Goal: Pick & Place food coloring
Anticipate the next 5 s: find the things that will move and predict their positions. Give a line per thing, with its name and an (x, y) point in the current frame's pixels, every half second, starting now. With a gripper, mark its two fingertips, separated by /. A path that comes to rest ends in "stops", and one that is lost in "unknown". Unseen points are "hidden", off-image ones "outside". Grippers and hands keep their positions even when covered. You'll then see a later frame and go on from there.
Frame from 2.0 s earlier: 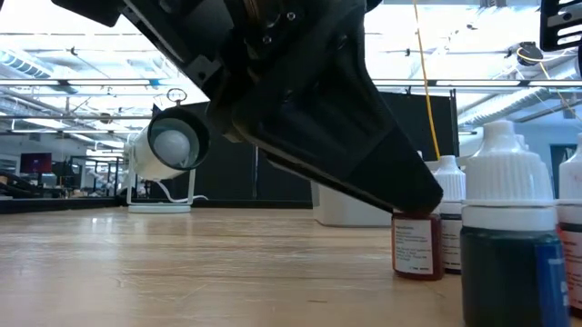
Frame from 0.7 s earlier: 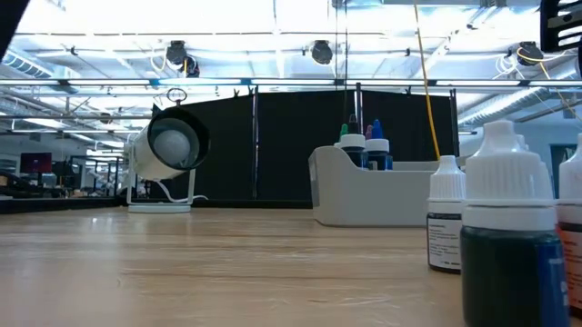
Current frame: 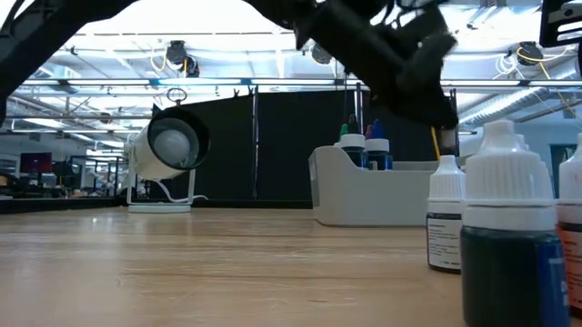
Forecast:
red food coloring bottle: (447, 134) (442, 140) (447, 146) (444, 128) (442, 102) (441, 125) (442, 146) (445, 154) (446, 158) (446, 164) hidden
robot's left gripper: (450, 127)/(458, 127) (442, 134)/(450, 134) (453, 143)/(460, 145) (448, 142)/(457, 143) (438, 75)/(450, 73) (432, 96)/(444, 95) (437, 142)/(447, 142) (455, 147)/(462, 149) (437, 160)/(439, 163) (446, 153)/(448, 156) (450, 169)/(451, 173)

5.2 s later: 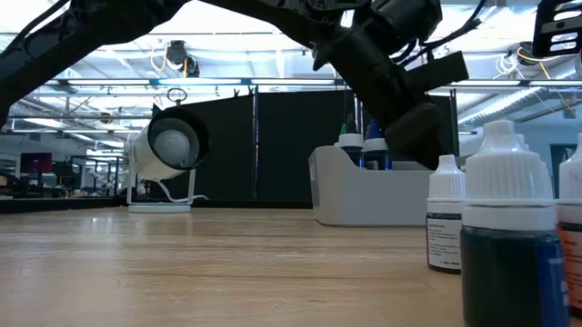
robot's left gripper: (451, 170)/(453, 173) (458, 170)/(462, 173) (461, 169)/(465, 171) (474, 152)/(480, 154) (429, 10)/(433, 2) outside outside outside outside outside (241, 5)/outside
robot's right gripper: outside outside outside outside outside outside outside outside outside outside (361, 43)/(358, 45)

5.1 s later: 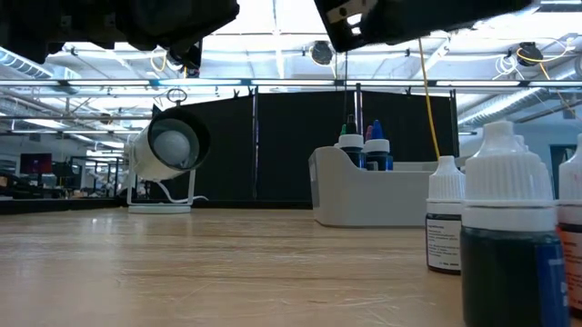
dark food coloring bottle with white label: (447, 216) (447, 216) (447, 217) (447, 217) (446, 217) (445, 217) (445, 217) (445, 217) (446, 207) (449, 190) (417, 36)
robot's right gripper: (378, 42)/(365, 46) (456, 124)/(382, 119) (455, 133)/(386, 131) (467, 185)/(395, 178) (457, 225)/(387, 213) (473, 205)/(398, 200) (475, 209)/(402, 206) (473, 215)/(402, 215) (467, 220)/(414, 220) (450, 189)/(422, 191) outside/(414, 5)

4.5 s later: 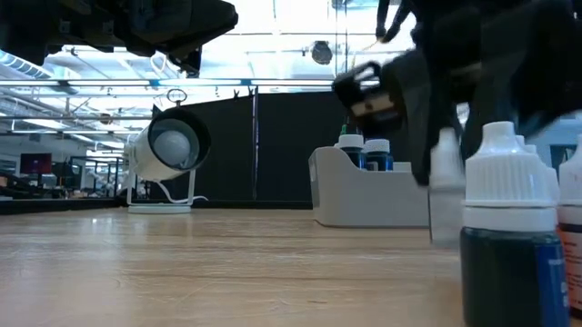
dark food coloring bottle with white label: (449, 190) (417, 36) (408, 60) (406, 99) (404, 131) (402, 163) hidden hidden hidden hidden hidden
robot's right gripper: (450, 189)/(422, 191) outside/(414, 5) (406, 58)/(405, 59) (398, 134)/(398, 133) (401, 156)/(402, 155) (398, 165)/(399, 165) (397, 188)/(399, 187) (399, 191)/(400, 190) (399, 191)/(400, 190) (398, 190)/(399, 187) (406, 97)/(402, 102)

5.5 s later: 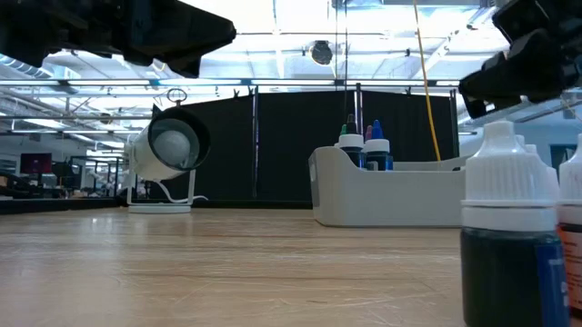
robot's left gripper: (238, 31)/(234, 27) (239, 61)/(236, 58) (250, 83)/(249, 80) (336, 11)/(339, 1) outside outside (439, 118)/outside (444, 140)/outside (453, 178)/outside (477, 213)/outside (464, 210)/outside
robot's right gripper: (462, 90)/(461, 91) (469, 95)/(469, 95) (467, 83)/(467, 83) (468, 78)/(467, 78) (467, 55)/(467, 55) (469, 44)/(468, 44) (468, 43)/(468, 44) (468, 40)/(467, 40) stops

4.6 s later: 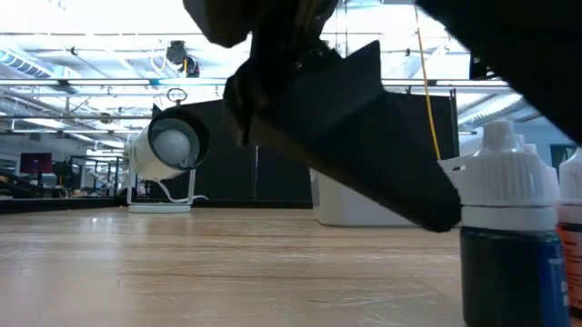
blue food coloring bottle: (511, 233) (511, 233) (515, 233) (492, 188) (419, 73) (376, 4) hidden (383, 1) (398, 43) (413, 85) (428, 127)
robot's left gripper: (466, 218)/outside (459, 215)/outside (479, 222)/outside (505, 219)/outside (521, 154)/outside outside outside outside (394, 91)/(396, 89) (428, 111)/(432, 111) (431, 124)/(436, 124)
robot's right gripper: (468, 38)/(467, 38) (468, 38)/(467, 38) (468, 40)/(467, 40) (468, 40)/(467, 40) (468, 40)/(467, 40) (468, 42)/(468, 42) (469, 45)/(468, 45) (468, 30)/(468, 30) (469, 31)/(469, 32) (454, 31)/(454, 32) (456, 31)/(456, 31)

